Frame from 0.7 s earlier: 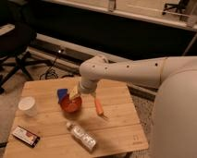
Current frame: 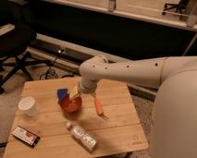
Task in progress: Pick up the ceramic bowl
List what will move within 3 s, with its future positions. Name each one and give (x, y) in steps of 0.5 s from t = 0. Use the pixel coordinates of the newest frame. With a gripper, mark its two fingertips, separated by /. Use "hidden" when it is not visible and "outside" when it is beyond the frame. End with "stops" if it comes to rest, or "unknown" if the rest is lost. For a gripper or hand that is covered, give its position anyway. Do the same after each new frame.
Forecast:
robot's right gripper: (70, 99)/(91, 96) (70, 99)/(91, 96) (70, 99)/(91, 96) (70, 99)/(91, 96) (73, 101)/(93, 97) (73, 102)/(91, 97) (75, 105)/(82, 102)

